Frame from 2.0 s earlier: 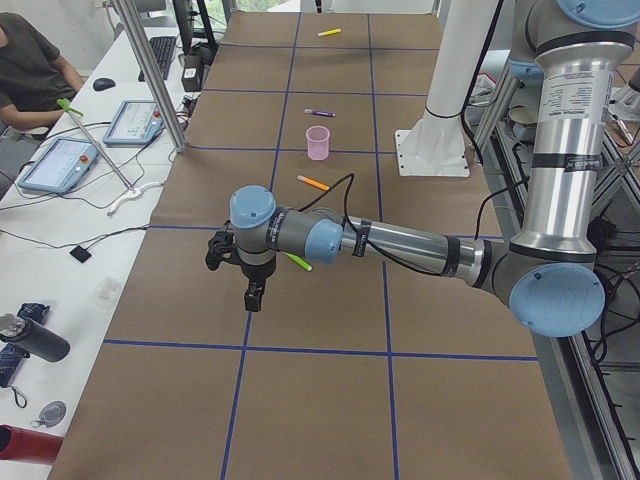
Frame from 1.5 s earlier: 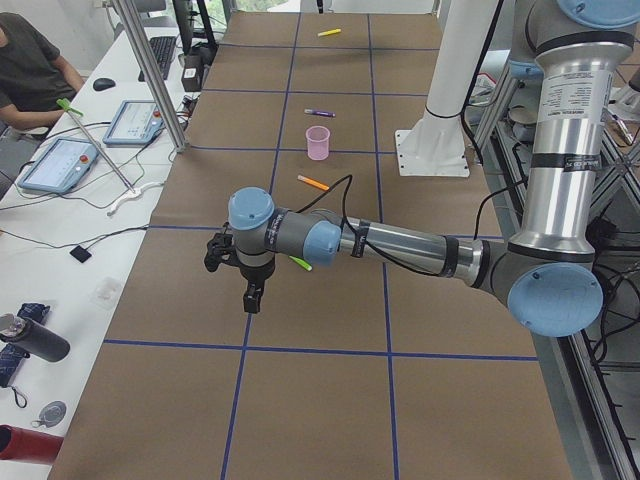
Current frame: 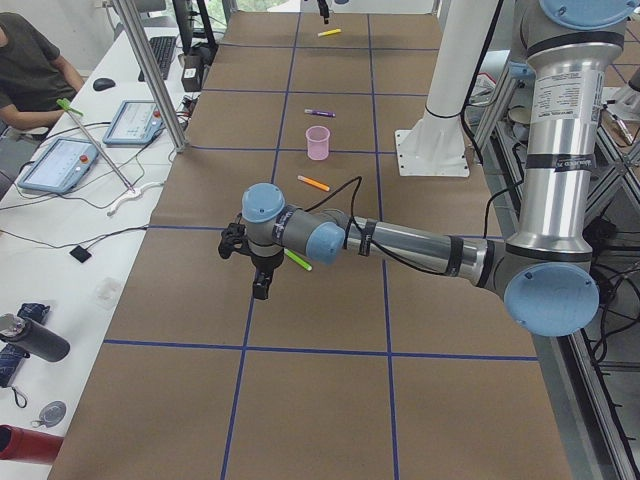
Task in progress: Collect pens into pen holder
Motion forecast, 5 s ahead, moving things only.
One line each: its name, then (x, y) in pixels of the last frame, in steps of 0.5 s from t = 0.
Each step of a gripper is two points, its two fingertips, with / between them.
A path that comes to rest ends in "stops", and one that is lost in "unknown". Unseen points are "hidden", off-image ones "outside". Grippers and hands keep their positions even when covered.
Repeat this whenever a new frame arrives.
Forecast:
robot's left gripper: (264, 297)/(275, 268) (264, 295)/(275, 266) (263, 292)/(274, 263) (262, 290)/(273, 262) (261, 289)/(273, 260) (261, 288)/(273, 260) (260, 287)/(272, 259) (259, 286)/(271, 258) (259, 286)/(271, 258) (259, 285)/(271, 257) (259, 281)/(272, 253)
robot's right gripper: (328, 25)/(324, 17) (327, 29)/(324, 21) (327, 32)/(324, 25) (329, 35)/(327, 28) (330, 38)/(327, 32) (330, 38)/(328, 33) (329, 38)/(328, 33) (330, 38)/(328, 34) (330, 38)/(328, 34) (330, 37)/(330, 36) (326, 35)/(325, 33)

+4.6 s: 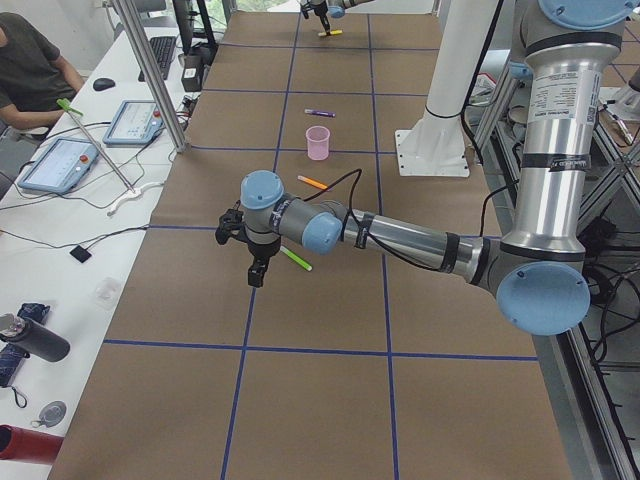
yellow pen: (330, 33) (319, 29) (309, 26) (303, 31) (301, 44) (299, 57) (302, 79) (306, 101) (309, 117) (312, 126) (315, 135)
robot's left gripper: (259, 284)/(271, 256) (259, 279)/(271, 252) (255, 252)/(269, 227) (261, 237)/(276, 218) (265, 250)/(284, 233) (267, 251)/(287, 234) (270, 252)/(289, 234) (274, 252)/(292, 234) (275, 250)/(294, 232) (280, 250)/(299, 232) (283, 254)/(301, 237)
robot's right gripper: (330, 37)/(330, 36) (324, 35)/(324, 33) (311, 30)/(311, 29) (297, 29)/(297, 28) (294, 36)/(295, 35) (295, 55)/(296, 55) (303, 87)/(304, 86) (303, 108)/(304, 107) (306, 117)/(306, 115) (308, 121)/(310, 118) (310, 116)/(313, 110)

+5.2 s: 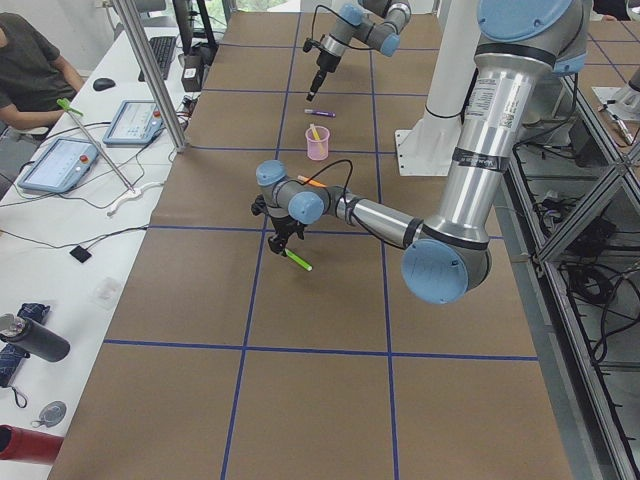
green pen: (295, 258) (295, 258) (295, 258) (295, 258) (295, 258) (295, 258) (295, 258) (295, 258) (295, 259) (294, 252) (293, 233)
robot's left gripper: (285, 255)/(301, 240) (285, 260)/(302, 246) (288, 261)/(300, 251) (290, 260)/(297, 254) (287, 247)/(288, 247) (285, 250)/(288, 247) (280, 257)/(294, 246) (283, 260)/(295, 250) (284, 262)/(295, 252) (288, 258)/(291, 256) (286, 238)/(289, 236)
robot's right gripper: (309, 103)/(312, 98) (304, 72)/(308, 68) (305, 64)/(309, 60) stops

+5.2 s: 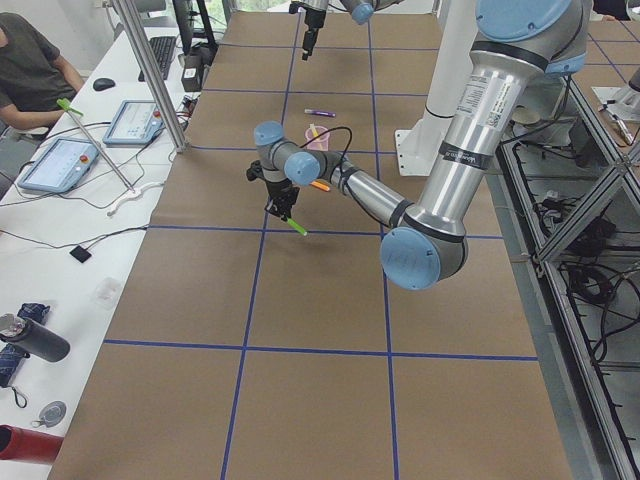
green pen: (292, 223) (300, 179) (308, 136) (312, 122) (313, 132) (315, 136) (318, 139) hidden hidden hidden hidden
robot's left gripper: (286, 213)/(289, 211) (299, 149)/(301, 147) (303, 109)/(305, 108) (305, 109)/(308, 107) (306, 119)/(309, 117) (302, 122)/(315, 110) (297, 141)/(309, 125) (296, 162)/(306, 143) stops
robot's right gripper: (305, 61)/(309, 56) (305, 56)/(309, 51) (305, 55)/(309, 50) (305, 56)/(308, 51) (305, 56)/(308, 51) (303, 59)/(308, 53) (306, 80)/(311, 73) (312, 100)/(317, 93) (313, 107)/(317, 100) (311, 111)/(315, 104) (314, 117)/(317, 110)

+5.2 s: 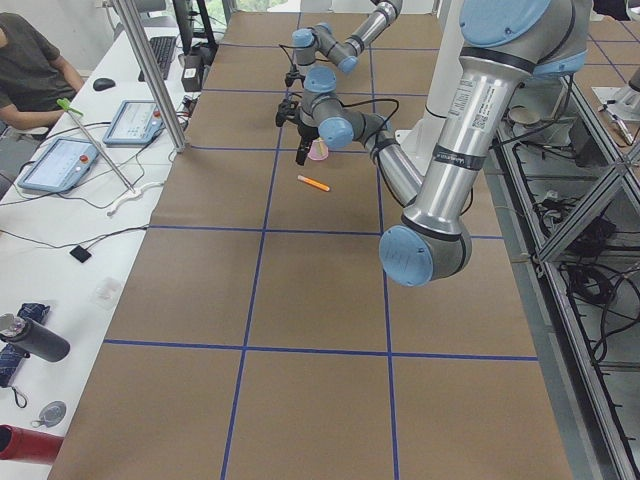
robot's left gripper: (301, 165)/(309, 144) (301, 164)/(310, 143) (302, 162)/(311, 142) (303, 159)/(312, 138) (305, 164)/(313, 144) (305, 166)/(313, 146) (305, 168)/(313, 147) (306, 170)/(314, 149) (298, 174)/(306, 154) (284, 180)/(294, 166) (289, 182)/(300, 169)
robot's right gripper: (316, 118)/(319, 112) (318, 117)/(319, 114) (316, 114)/(316, 112) (305, 104)/(306, 102) (301, 107)/(302, 106) (302, 114)/(302, 113) (305, 122)/(305, 120) (309, 126)/(310, 122) (305, 119)/(308, 112) (298, 100)/(301, 94) (298, 84)/(301, 78)

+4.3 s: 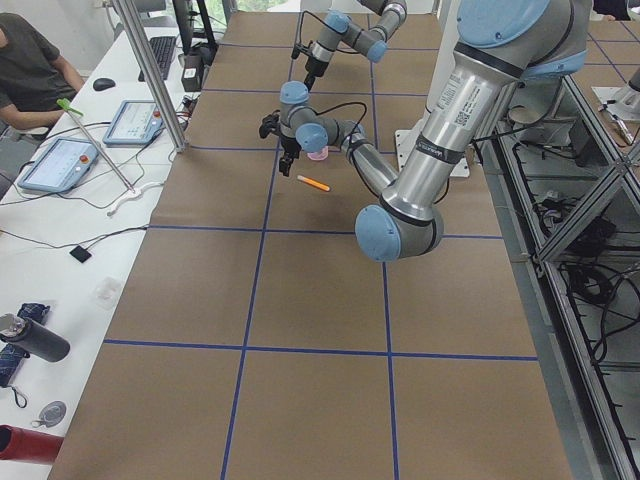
orange pen: (313, 183) (313, 183) (313, 183) (313, 183) (313, 183) (313, 183) (313, 183) (313, 183) (313, 183) (311, 177) (307, 167)
robot's left gripper: (288, 175)/(297, 158) (285, 183)/(296, 171) (297, 184)/(307, 172) (308, 186)/(316, 176) (309, 181)/(315, 173) (307, 183)/(313, 176) (307, 184)/(313, 178) stops
robot's right gripper: (299, 106)/(302, 100) (297, 91)/(301, 85) (300, 72)/(302, 66) (304, 62)/(305, 56) stops

